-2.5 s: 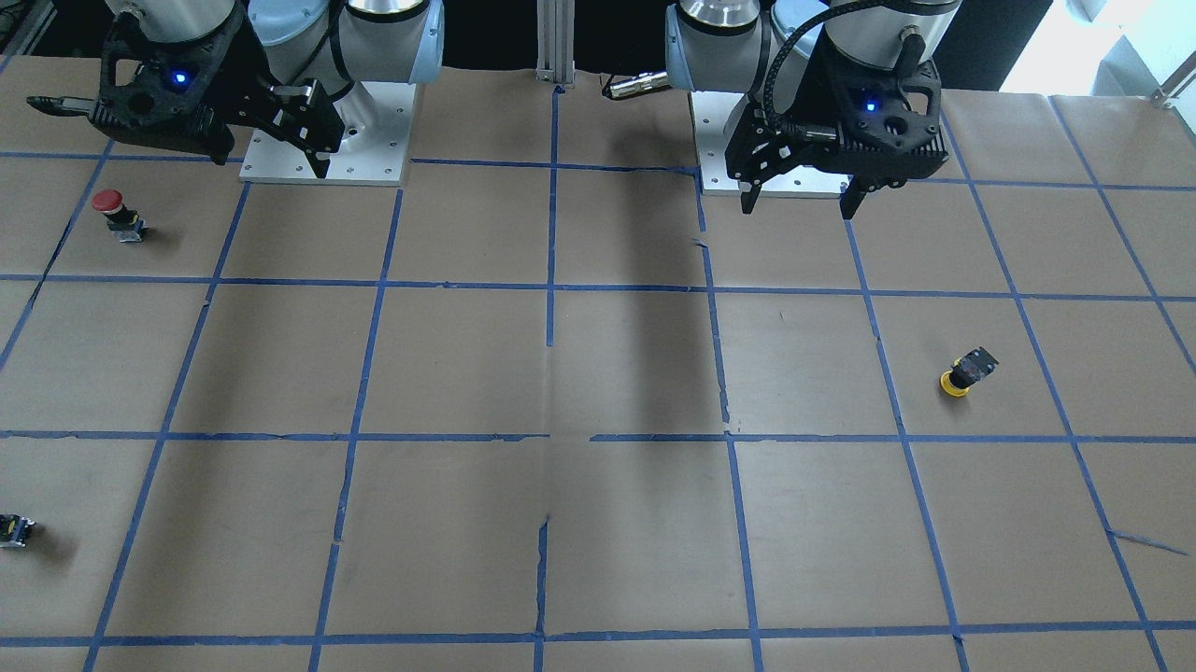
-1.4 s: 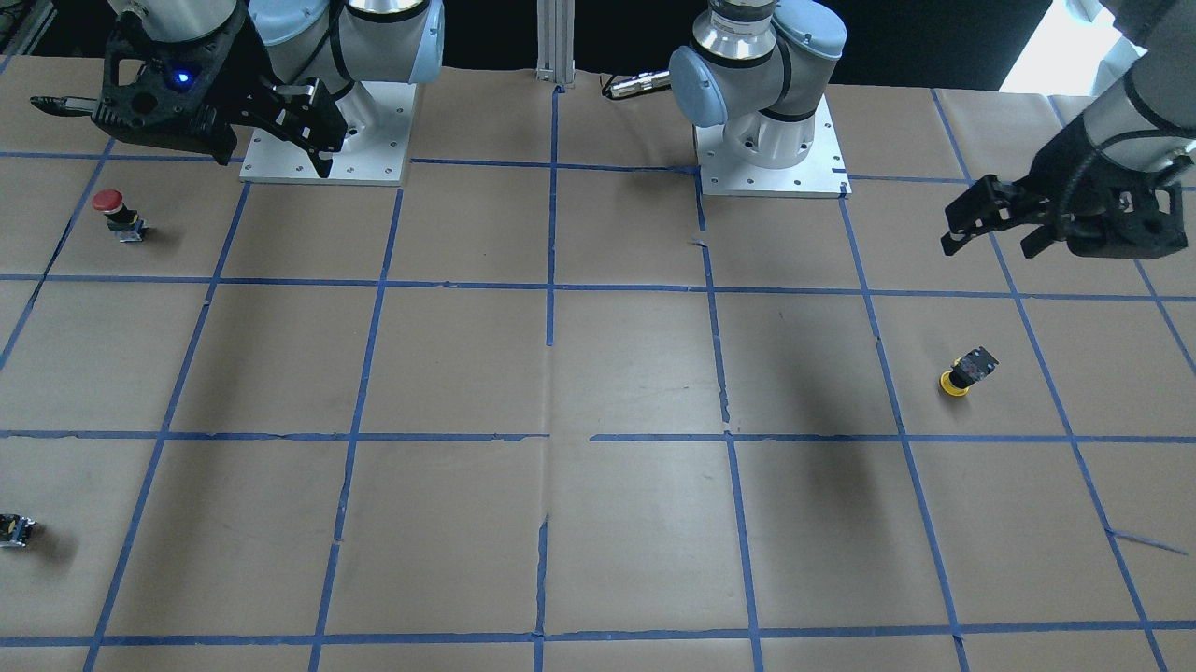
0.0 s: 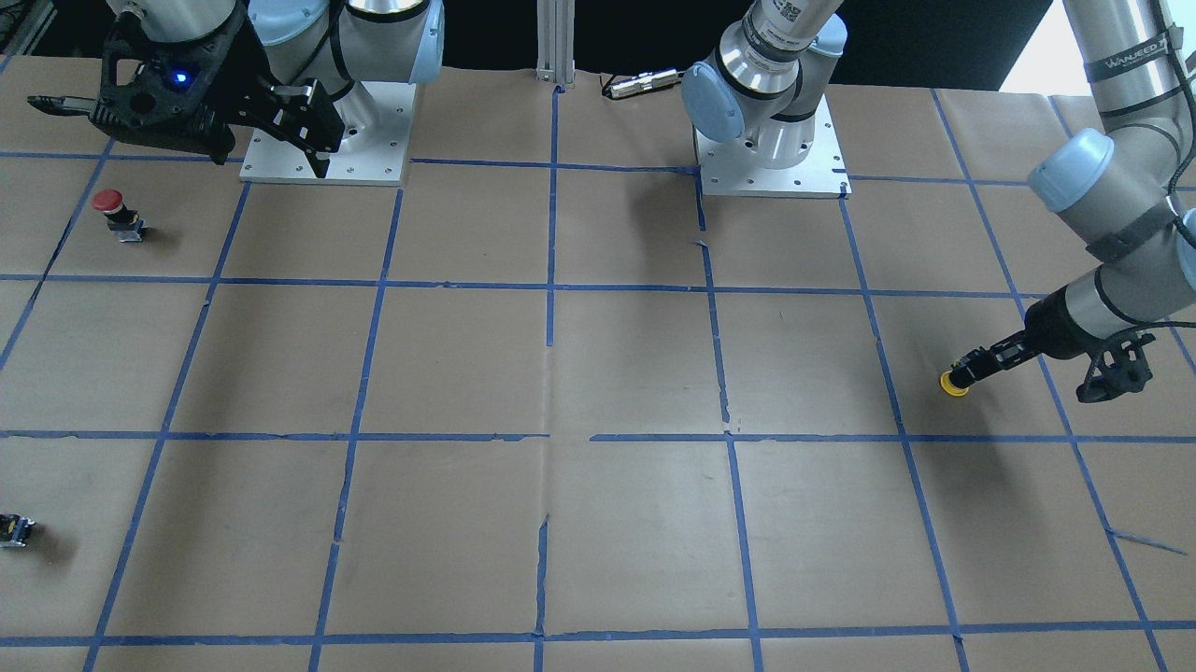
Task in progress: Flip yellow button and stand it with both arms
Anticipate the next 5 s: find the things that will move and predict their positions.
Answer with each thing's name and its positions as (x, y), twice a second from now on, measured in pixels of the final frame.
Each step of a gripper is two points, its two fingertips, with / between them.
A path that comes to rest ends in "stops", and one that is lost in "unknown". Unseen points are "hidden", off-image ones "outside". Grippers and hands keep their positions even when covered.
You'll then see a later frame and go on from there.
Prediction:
yellow push button: (968, 371) (885, 376) (802, 381) (705, 372) (558, 305) (492, 237) (426, 169) (409, 151) (401, 143) stops
robot's left gripper: (997, 359)/(960, 377) (978, 365)/(962, 373) (897, 373)/(888, 382) (731, 369)/(726, 380) (578, 291)/(576, 305) (476, 196)/(472, 208) (455, 163)/(453, 174) (445, 152)/(442, 161) (440, 148)/(437, 158) stops
robot's right gripper: (319, 170)/(227, 158) (318, 171)/(227, 158) (330, 176)/(240, 165) (378, 177)/(302, 165) (351, 194)/(302, 174) (356, 209)/(329, 182) (373, 210)/(356, 176) (379, 202)/(369, 166) (379, 179)/(372, 145) (385, 156)/(379, 125) (392, 151)/(386, 130)

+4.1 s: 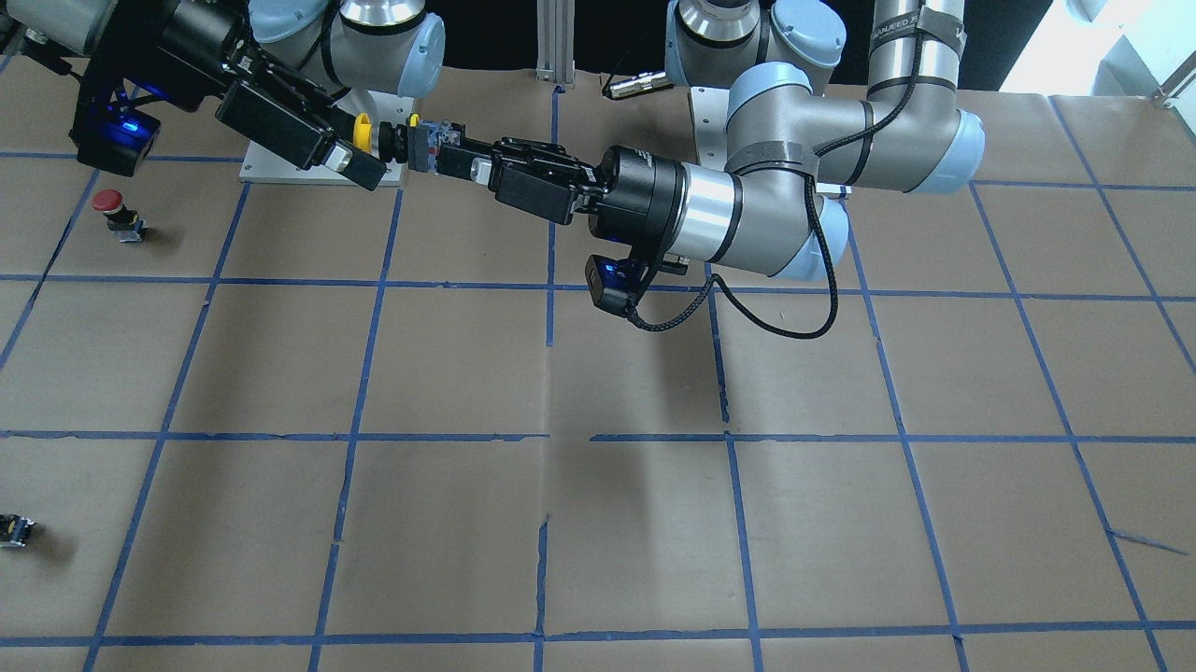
yellow push button: (400, 142) (402, 140) (404, 138) (405, 136) (406, 136) (365, 157) (287, 191) (217, 214) (161, 233) (105, 253) (66, 283)
robot's left gripper: (440, 148)/(437, 157) (439, 146)/(435, 156) (439, 144)/(435, 154) (439, 142)/(435, 152) (444, 138)/(438, 156) (459, 134)/(439, 162) (479, 225)/(441, 252) (546, 286)/(485, 306) (694, 289)/(611, 285) (777, 283)/(682, 269) (816, 270)/(721, 262)
robot's right gripper: (379, 177)/(373, 143) (386, 154)/(380, 123) (392, 151)/(387, 129) (391, 143)/(387, 128) (390, 143)/(387, 129) (360, 158)/(358, 145) (263, 195)/(259, 186) (215, 211)/(185, 214) (173, 242)/(135, 256) (118, 258)/(84, 279) (67, 266)/(37, 290)

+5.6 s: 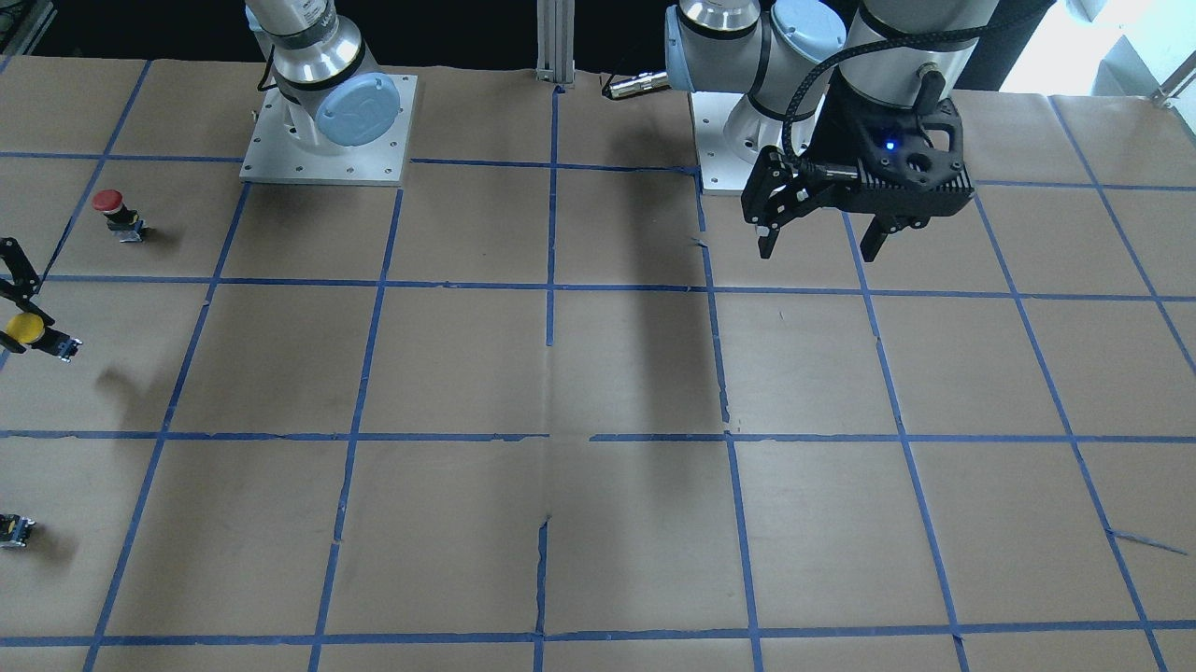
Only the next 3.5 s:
yellow push button: (41, 336) (53, 340) (65, 345) stops
robot's right gripper: (48, 324)/(23, 348) (58, 331)/(35, 355) (70, 338)/(48, 361) (73, 318)/(25, 368) (61, 281)/outside (68, 236)/outside (150, 206)/(66, 224) (299, 183)/(213, 175)

